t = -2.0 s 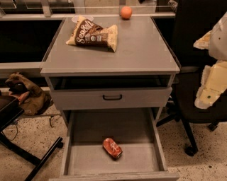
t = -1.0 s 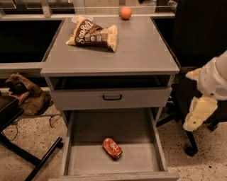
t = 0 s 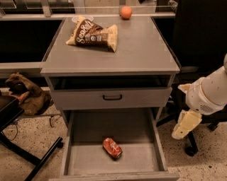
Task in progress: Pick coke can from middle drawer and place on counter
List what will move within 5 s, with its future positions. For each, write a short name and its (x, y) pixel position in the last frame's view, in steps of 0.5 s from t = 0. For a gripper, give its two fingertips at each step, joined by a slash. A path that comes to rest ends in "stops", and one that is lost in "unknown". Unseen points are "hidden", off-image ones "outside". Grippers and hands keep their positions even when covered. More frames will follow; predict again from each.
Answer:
robot gripper with yellow fingers: (178, 87)/(175, 136) (175, 100)/(168, 147) (169, 119)/(156, 161) (164, 122)/(152, 162) (148, 125)/(139, 164) (142, 127)/(133, 164) (138, 129)/(129, 165) (132, 130)/(123, 166) (128, 131)/(119, 166) (123, 130)/(113, 163) (121, 129)/(110, 162)

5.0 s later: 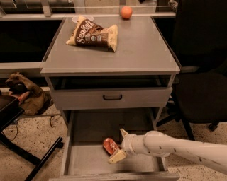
red coke can: (112, 148) (112, 148) (112, 148) (112, 147) (111, 145) (110, 143) (110, 136) (109, 130) (109, 123) (110, 104) (110, 84)
robot gripper with yellow fingers: (121, 129)/(110, 162) (120, 132)/(107, 162) (117, 133)/(103, 163) (114, 135)/(103, 158) (111, 135)/(104, 153) (109, 134)/(104, 147) (109, 128)/(106, 139) (108, 120)/(105, 131) (107, 113)/(104, 123) (108, 94)/(105, 104) (107, 74)/(105, 84)

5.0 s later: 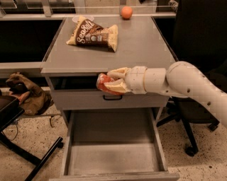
red coke can: (110, 84) (109, 78) (105, 56) (104, 41) (110, 39) (111, 40) (111, 44) (111, 48) (112, 52) (113, 55) (113, 58)
robot gripper with yellow fingers: (107, 74)/(105, 84) (105, 66)/(102, 77) (100, 45)/(97, 57) (100, 30)/(97, 42) (106, 28)/(104, 40) (107, 30)/(105, 41) (109, 34)/(105, 45) (107, 38)/(105, 49) (108, 41)/(105, 52) (109, 45)/(105, 55) (110, 48)/(106, 58)

